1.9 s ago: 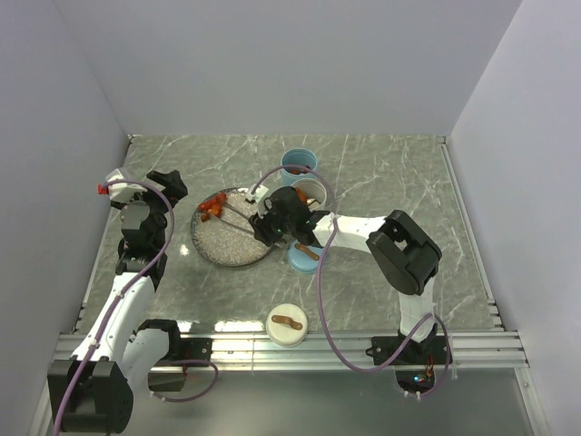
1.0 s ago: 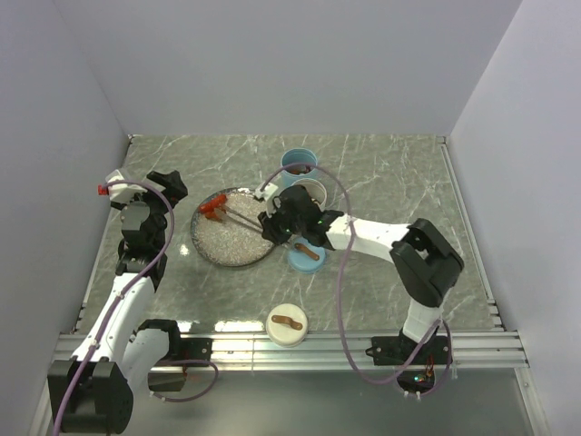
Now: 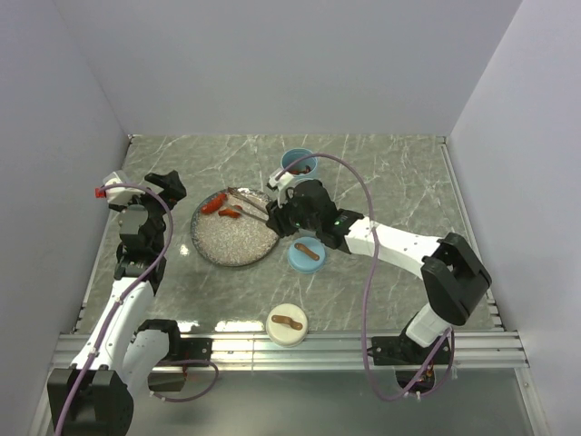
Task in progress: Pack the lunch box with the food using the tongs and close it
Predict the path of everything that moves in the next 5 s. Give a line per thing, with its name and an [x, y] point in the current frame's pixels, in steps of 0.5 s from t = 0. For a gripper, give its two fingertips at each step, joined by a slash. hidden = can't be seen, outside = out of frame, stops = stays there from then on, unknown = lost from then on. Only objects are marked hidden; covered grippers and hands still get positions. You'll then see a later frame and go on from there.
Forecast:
metal tongs: [263, 215] [263, 220] [263, 225] [260, 219] [260, 220] [260, 219] [270, 212] [300, 196] [314, 187] [317, 185] [304, 185]
small orange drumstick: [230, 213] [228, 212] [227, 211] [227, 210] [227, 211] [230, 207] [242, 204] [276, 172] [298, 161] [304, 161] [302, 164]
robot's right gripper: [267, 224]/[274, 216] [271, 229]/[278, 221] [270, 236]/[276, 229] [269, 230]/[276, 223] [271, 232]/[278, 225] [272, 231]/[278, 226] [277, 219]/[283, 214] [301, 205]/[309, 201] [322, 198]/[331, 196] [322, 197]/[333, 194] [320, 193]/[333, 189]

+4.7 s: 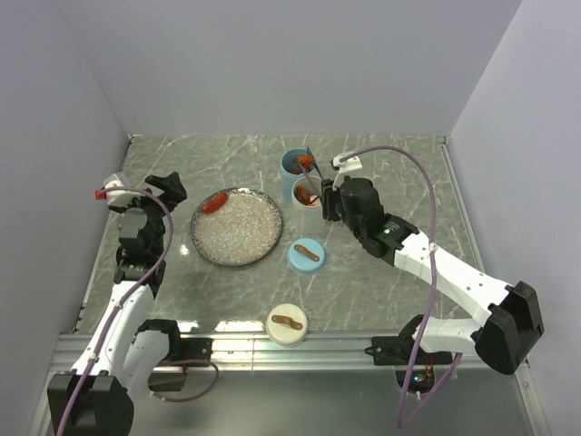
metal tongs: [317, 185] [297, 185] [277, 185] [252, 199] [254, 197] [255, 197] [257, 196] [254, 190] [251, 194] [254, 206] [260, 217]
red sausage: [214, 203] [214, 203] [214, 203] [214, 203] [214, 203] [214, 203] [214, 203] [214, 203] [213, 204] [211, 209] [208, 216]
small orange drumstick: [304, 161] [301, 166] [299, 172] [299, 172] [299, 172] [299, 172] [299, 172] hidden hidden hidden [299, 172]
robot's left gripper: [149, 189]/[174, 173] [149, 189]/[174, 173] [150, 189]/[175, 173] [154, 186]/[178, 171] [172, 186]/[196, 174] [181, 184]/[198, 175] [178, 187]/[201, 175] [176, 187]/[199, 176] [176, 189]/[200, 177] stops
robot's right gripper: [322, 197]/[333, 194] [319, 192]/[331, 188] [287, 199]/[295, 191] [260, 208]/[266, 200] [268, 206]/[273, 198] [269, 207]/[275, 201] [267, 207]/[273, 200] [258, 196]/[264, 191] [256, 203]/[262, 198] [259, 216]/[265, 211] [261, 231]/[267, 224]

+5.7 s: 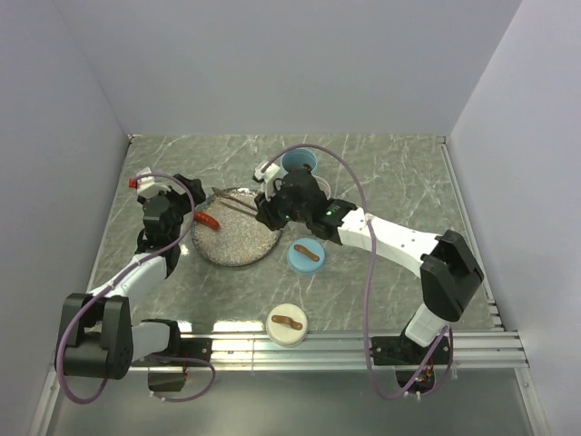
metal tongs: [251, 210] [242, 222] [242, 223] [241, 223] [243, 212] [274, 188] [305, 179] [315, 182] [321, 180] [351, 185] [368, 215]
red sausage: [207, 220] [207, 220] [207, 219] [207, 218] [208, 202] [242, 163] [281, 147] [298, 153] [300, 163] stops
robot's right gripper: [256, 218]/[262, 211] [247, 230]/[253, 223] [247, 232]/[253, 224] [247, 233]/[252, 227] [248, 223]/[252, 219] [274, 183]/[279, 180] [318, 193]/[324, 190] [322, 191]/[329, 188] [321, 190]/[331, 186] [349, 185]/[359, 184] [363, 224]/[372, 225]

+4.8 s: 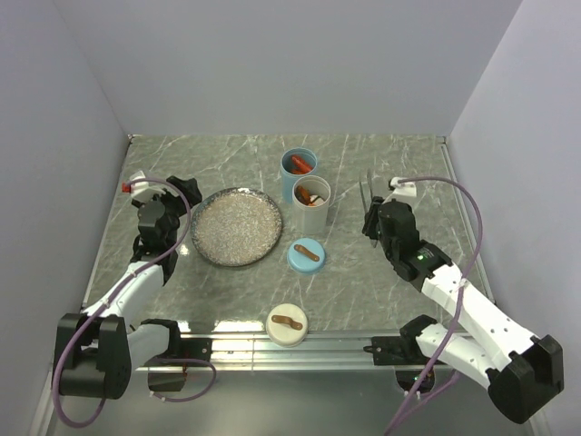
metal tongs: [371, 207] [360, 232] [360, 230] stops
blue lid with brown handle: [306, 256] [306, 256] [306, 256] [306, 256] [306, 256] [306, 256] [306, 256] [309, 255] [322, 235] [327, 161] [296, 145]
robot's right gripper: [366, 215]/[376, 216] [356, 239]/[365, 241] [353, 242]/[362, 244] [351, 236]/[364, 239] [346, 214]/[362, 215] [301, 258]/[313, 251] [293, 252]/[304, 245] [302, 250]/[304, 248] [329, 234]/[330, 234] [326, 141]/[327, 141] [291, 147]/[292, 147]

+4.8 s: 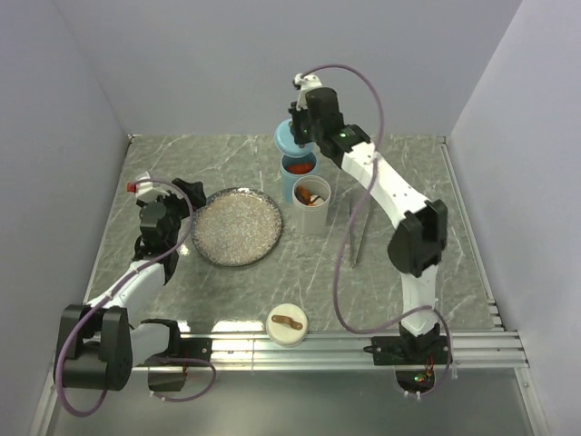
blue lid with brown handle: [295, 138] [298, 152] [299, 158] [300, 150] [300, 161] stops
robot's right gripper: [293, 130]/[294, 130] [293, 150]/[294, 149] [295, 150]/[296, 149] [296, 141]/[297, 141] [297, 154]/[298, 153] [295, 154]/[296, 154] [293, 153]/[294, 153] [285, 160]/[299, 154] [304, 153]/[322, 145] [281, 279]/[293, 267] [283, 310]/[292, 297]

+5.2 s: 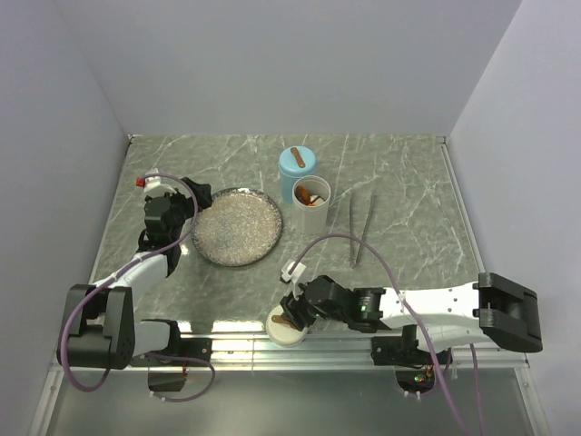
cream lid with brown handle: [287, 324] [287, 324] [284, 294] [297, 206] [309, 188] stops
robot's left gripper: [184, 195]/[208, 185] [184, 195]/[208, 184] [184, 194]/[209, 184] [185, 193]/[209, 183] [184, 191]/[208, 182] [184, 191]/[208, 182] [184, 191]/[208, 182] [184, 191]/[208, 182] [181, 190]/[205, 181] [156, 194]/[182, 184] [152, 207]/[178, 195]
robot's right gripper: [281, 316]/[290, 303] [279, 325]/[288, 312] [284, 313]/[286, 311] [301, 186]/[303, 185] [308, 183]/[311, 182] [314, 183]/[316, 183] [309, 182]/[312, 181] [303, 187]/[311, 185] [301, 185]/[318, 180] [379, 187]/[402, 189] [386, 199]/[408, 202]

